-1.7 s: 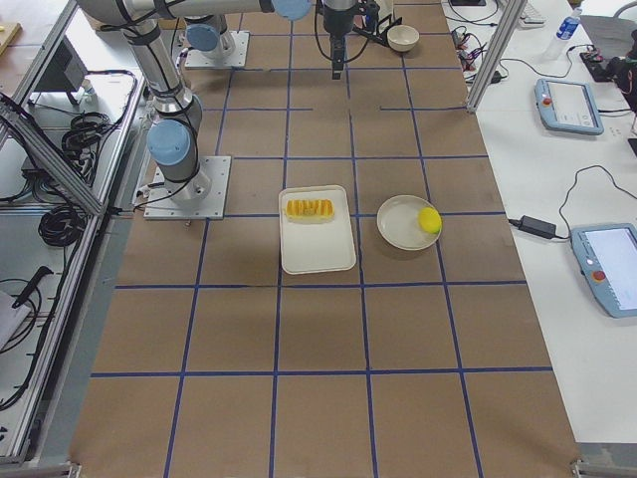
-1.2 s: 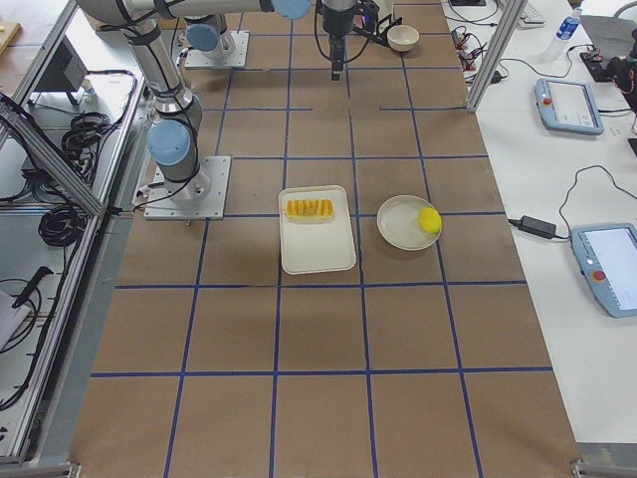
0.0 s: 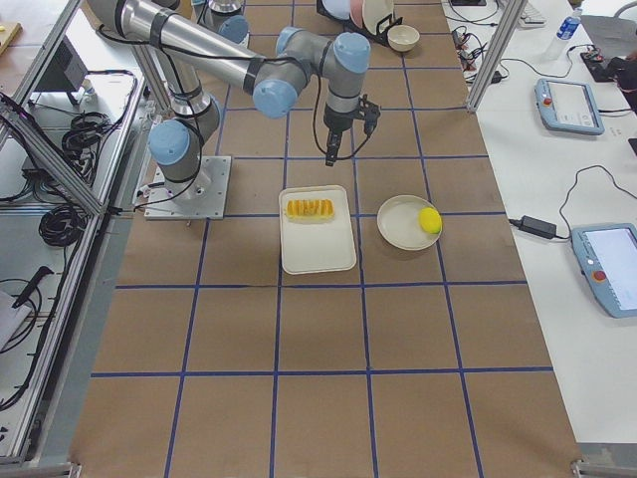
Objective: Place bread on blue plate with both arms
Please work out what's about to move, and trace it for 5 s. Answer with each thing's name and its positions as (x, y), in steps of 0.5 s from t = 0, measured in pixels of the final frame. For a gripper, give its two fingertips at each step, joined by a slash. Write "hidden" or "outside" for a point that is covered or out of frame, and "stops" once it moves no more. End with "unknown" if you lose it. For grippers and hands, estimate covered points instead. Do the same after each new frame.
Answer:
ridged yellow bread: (310, 208) (310, 208) (310, 208) (310, 208) (310, 208) (310, 208) (309, 208) (311, 206) (317, 199) (325, 165) (333, 130)
blue plate: (338, 4) (338, 4) (338, 4) (338, 4) (338, 4) (338, 4) (338, 4) hidden hidden hidden (322, 30)
black robot gripper: (329, 166)/(330, 159) (325, 183)/(326, 176) (320, 200)/(321, 192) (316, 211)/(317, 203) (312, 212)/(313, 204) (311, 214)/(312, 205) (310, 215)/(311, 206) (312, 211)/(313, 204) (317, 203)/(318, 196) (326, 169)/(326, 162) (335, 134)/(335, 126)

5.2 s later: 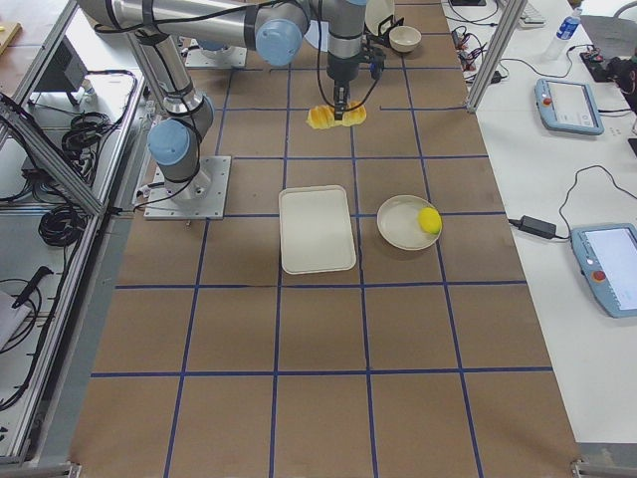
ridged yellow bread: (336, 116) (345, 100) (352, 87) (353, 85) (354, 85) (354, 88) (352, 91) (350, 95) stops
blue plate: (322, 30) (328, 51) (334, 70) (343, 84) (350, 95) (353, 101) stops
black robot gripper: (338, 121)/(338, 113) (347, 103)/(346, 96) (354, 90)/(353, 83) (355, 88)/(354, 81) (356, 89)/(355, 82) (356, 92)/(356, 85) (354, 95)/(353, 88) (352, 98)/(351, 92) (350, 99)/(349, 93) (355, 97)/(354, 90) (360, 95)/(359, 88)

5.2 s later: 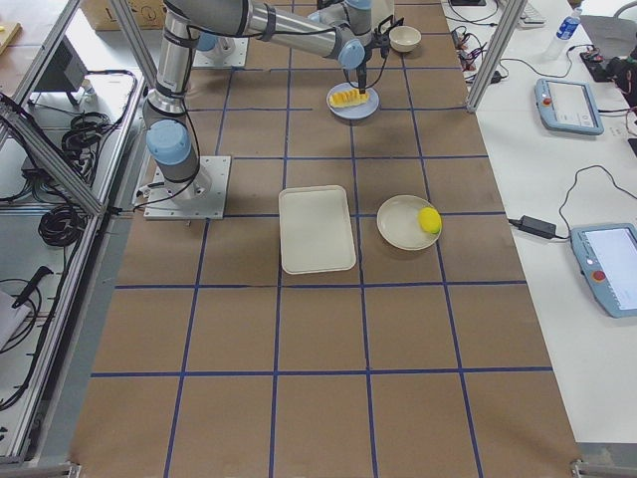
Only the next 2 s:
black robot gripper: (362, 94)/(361, 87) (371, 96)/(369, 89) (379, 98)/(377, 91) (360, 93)/(358, 86) (340, 87)/(338, 80)

